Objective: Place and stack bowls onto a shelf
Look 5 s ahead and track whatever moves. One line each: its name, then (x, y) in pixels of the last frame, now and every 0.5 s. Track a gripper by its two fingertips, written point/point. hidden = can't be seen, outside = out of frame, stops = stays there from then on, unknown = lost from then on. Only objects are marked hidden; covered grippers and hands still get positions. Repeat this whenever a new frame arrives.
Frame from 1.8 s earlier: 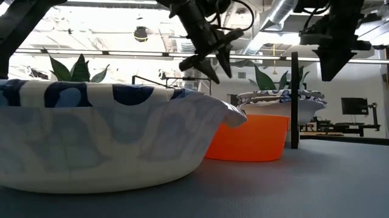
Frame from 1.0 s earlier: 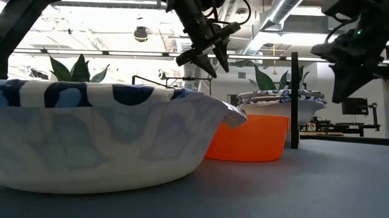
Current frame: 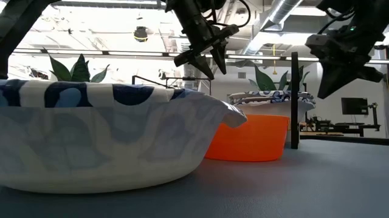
blue-patterned white paper bowl: (105, 134) (105, 134) (105, 134) (105, 134) (105, 134) (105, 134) (105, 134) (100, 119) (100, 122) (96, 57) (146, 29)
stack of blue-patterned paper bowls: (272, 107) (272, 107) (260, 107) stops
robot's left gripper: (215, 78)/(225, 74) (214, 79)/(224, 74) (213, 80)/(223, 75) (161, 66)/(165, 61) (113, 13)/(116, 2) (94, 2)/outside (63, 76)/(83, 54) (46, 124)/(64, 106) (30, 154)/(43, 141) (26, 87)/(26, 87) (126, 32)/(127, 32)
robot's right gripper: (321, 97)/(321, 97) (319, 108)/(319, 108) (301, 101)/(302, 101) (302, 99)/(303, 100) (301, 99)/(306, 103) (300, 98)/(307, 104) stops

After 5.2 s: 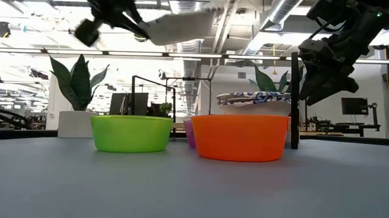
blue-patterned white paper bowl: (181, 27) (218, 44) (243, 64) (244, 76) (246, 95) stops
robot's left gripper: (151, 36)/(151, 36) (190, 54)/(190, 54) (213, 68)/(213, 68) (215, 78)/(217, 76) (215, 80)/(225, 72) (211, 82)/(221, 73) (206, 75)/(208, 73) (216, 68)/(216, 68) (211, 83)/(211, 83) (213, 72)/(213, 72) (222, 81)/(222, 81)

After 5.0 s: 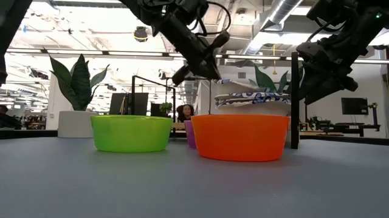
yellow plastic bowl: hidden hidden hidden hidden hidden hidden hidden (177, 85) (186, 89) (183, 98) (181, 106)
robot's left gripper: (222, 81)/(222, 81) (221, 79)/(221, 79) (174, 84)/(179, 80) (138, 95)/(146, 95) (114, 119)/(127, 119) (114, 135)/(120, 135) (123, 123)/(123, 123) (161, 88)/(161, 88) (170, 97)/(170, 97) (167, 104)/(167, 104) (164, 106)/(165, 105)

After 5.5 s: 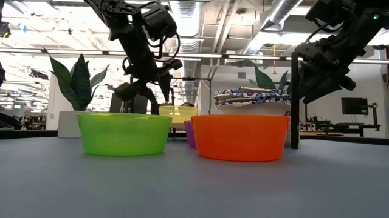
green plastic bowl: (125, 134) (125, 134) (125, 134) (125, 134) (125, 134) (122, 130) (115, 104) (162, 65) (174, 74) (175, 90) (175, 96)
robot's left gripper: (160, 106)/(168, 101) (168, 109)/(181, 101) (170, 101)/(178, 88) (143, 112)/(140, 105) (131, 123)/(128, 120) (120, 138)/(118, 138) (129, 110)/(129, 110) (174, 56)/(174, 56) (177, 68)/(177, 68) (183, 90)/(183, 90) (184, 95)/(184, 95)

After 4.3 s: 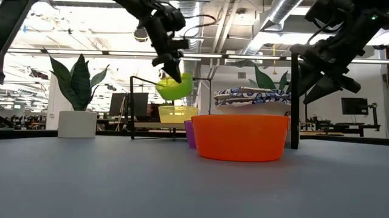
yellow plastic bowl: (178, 114) (178, 114) (176, 114) (174, 114) (174, 114) (174, 114) (174, 114) (174, 114) (173, 114) stops
green plastic bowl: (174, 87) (176, 93) (175, 99) (174, 104) (174, 105) (174, 106) (174, 106) (174, 106) (173, 107) (170, 112) (170, 112)
robot's left gripper: (181, 82)/(181, 82) (184, 90)/(184, 90) (186, 96)/(186, 96) (184, 96)/(184, 97) (186, 93)/(183, 95) (183, 78)/(182, 78) (180, 91)/(180, 91) (185, 88)/(185, 88) (183, 95)/(183, 95) (185, 92)/(185, 92) (182, 57)/(182, 56)

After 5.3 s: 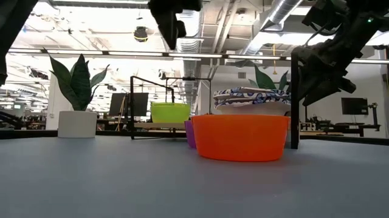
purple plastic bowl: (214, 135) (214, 135) (214, 135) (214, 135) (215, 135) (213, 127) (198, 86) (186, 65) (178, 78) (173, 89) (173, 97)
orange plastic bowl: (240, 137) (240, 137) (240, 137) (242, 138) (252, 139) (260, 140) stops
robot's left gripper: (173, 50)/(169, 42) (168, 75)/(180, 73) (166, 114)/(182, 113) (176, 119)/(194, 116) (186, 135)/(201, 132) (191, 135)/(191, 135) (177, 90)/(177, 90) (169, 68)/(169, 68) (162, 78)/(162, 78) (155, 98)/(155, 98) (158, 100)/(158, 100)

